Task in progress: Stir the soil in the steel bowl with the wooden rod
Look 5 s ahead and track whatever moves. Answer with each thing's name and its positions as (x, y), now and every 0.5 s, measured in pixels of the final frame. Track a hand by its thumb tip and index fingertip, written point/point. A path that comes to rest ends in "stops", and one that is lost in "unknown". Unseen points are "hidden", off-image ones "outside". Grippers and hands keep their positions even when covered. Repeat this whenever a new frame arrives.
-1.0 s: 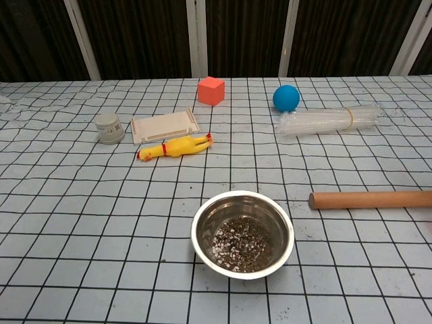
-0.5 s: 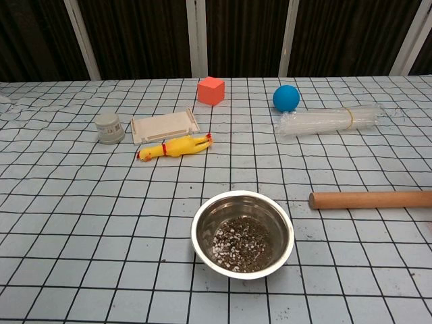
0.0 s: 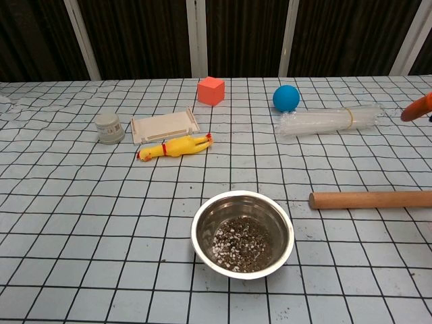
wooden rod: (378, 200) (378, 200) (378, 200) (378, 200) (378, 199) (378, 198) (379, 197) (374, 194) (370, 184) (361, 144) (346, 113)
five-fingered robot hand with orange fingertips: (431, 172)/(402, 118) (358, 219)/(327, 174) (337, 213)/(320, 183) (332, 211)/(318, 188) (329, 208)/(319, 191) (331, 208)/(320, 192) (332, 208)/(322, 191) (327, 200)/(317, 181) (321, 185)/(313, 165) (321, 130)/(315, 104) (327, 67)/(329, 28)

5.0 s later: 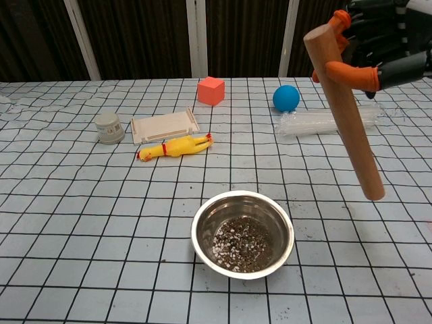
wooden rod: (346, 113) (274, 104) (234, 132) (227, 146) (225, 161) (228, 131) (239, 140) (244, 157) (243, 159) (265, 88) (383, 65)
five-fingered robot hand with orange fingertips: (327, 67)/(329, 28) (269, 48)/(277, 6) (224, 75)/(234, 34) (215, 97)/(223, 63) (212, 119)/(220, 83) (217, 82)/(227, 45) (232, 92)/(242, 57) (235, 115)/(244, 80) (234, 119)/(242, 83) (257, 39)/(267, 1) (371, 28)/(378, 0)

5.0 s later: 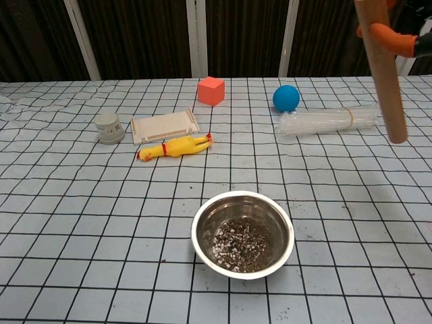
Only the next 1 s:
wooden rod: (383, 65) (412, 140) (378, 151)
five-fingered robot hand with orange fingertips: (371, 28)/(378, 0) (401, 133)/(383, 110) (367, 176)/(332, 117)

